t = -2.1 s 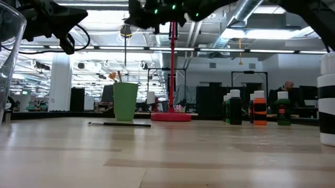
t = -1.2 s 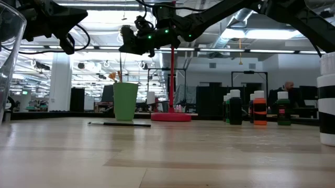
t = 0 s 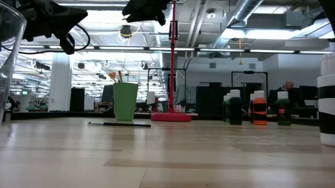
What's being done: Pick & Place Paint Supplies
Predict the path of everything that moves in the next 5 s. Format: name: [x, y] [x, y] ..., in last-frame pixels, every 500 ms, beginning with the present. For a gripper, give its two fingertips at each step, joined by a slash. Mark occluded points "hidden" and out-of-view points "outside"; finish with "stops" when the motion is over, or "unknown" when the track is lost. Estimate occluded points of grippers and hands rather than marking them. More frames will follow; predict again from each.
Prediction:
black paintbrush with silver ferrule: [120, 124] [120, 124] [120, 124] [120, 124] [120, 124] [119, 124] [123, 124] [134, 124] [140, 124] stops
robot's right gripper: [123, 15]/[127, 21] [102, 58]/[110, 65] [83, 95]/[94, 98] [84, 111]/[96, 113] [90, 119]/[99, 119] [88, 115]/[95, 115] [94, 123]/[100, 123] [103, 128]/[104, 128] [108, 106]/[108, 106] [105, 90]/[105, 90] [102, 89]/[102, 89]

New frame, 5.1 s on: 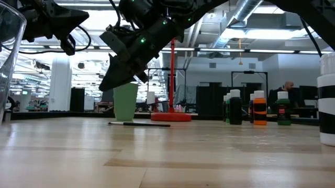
black paintbrush with silver ferrule: [140, 124] [140, 124] [140, 124] [139, 116] [131, 60] [127, 42] [122, 65] [124, 71] [125, 82] [125, 96] [125, 99]
robot's right gripper: [103, 91]/[103, 91] [99, 108]/[106, 109] [108, 126]/[113, 126] [112, 119]/[112, 119] [112, 40]/[112, 40] [126, 22]/[126, 22] [118, 44]/[118, 44] [121, 49]/[121, 49] [120, 53]/[120, 53] [119, 46]/[122, 48] [138, 12]/[141, 17]

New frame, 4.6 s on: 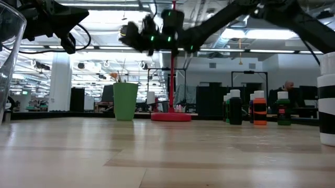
robot's left gripper: [88, 12]/[88, 12] [88, 12]/[88, 12] [88, 12]/[88, 12] [86, 4]/[86, 4] outside outside outside outside outside outside outside
robot's right gripper: [121, 37]/[123, 40] [146, 8]/[150, 13] outside outside outside outside outside outside outside outside outside

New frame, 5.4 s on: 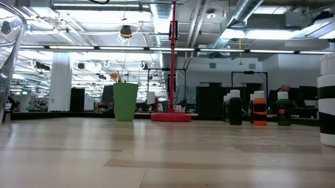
white paint bottle: hidden hidden [309, 74] [234, 74] [176, 75] [166, 87] [154, 87] [154, 87] [154, 87] [153, 87] [151, 87]
robot's left gripper: outside outside outside outside outside outside outside outside [165, 27]/[153, 3] [169, 52]/[159, 35] [165, 54]/[160, 48]
robot's right gripper: outside outside [316, 38]/[313, 43] [238, 43]/[237, 47] [183, 46]/[183, 50] [177, 51]/[176, 56] [156, 33]/[158, 43] outside outside outside outside

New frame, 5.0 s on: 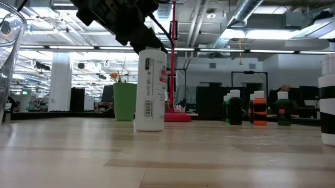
robot's left gripper: [165, 54]/[160, 48] outside outside outside outside outside outside outside outside outside outside

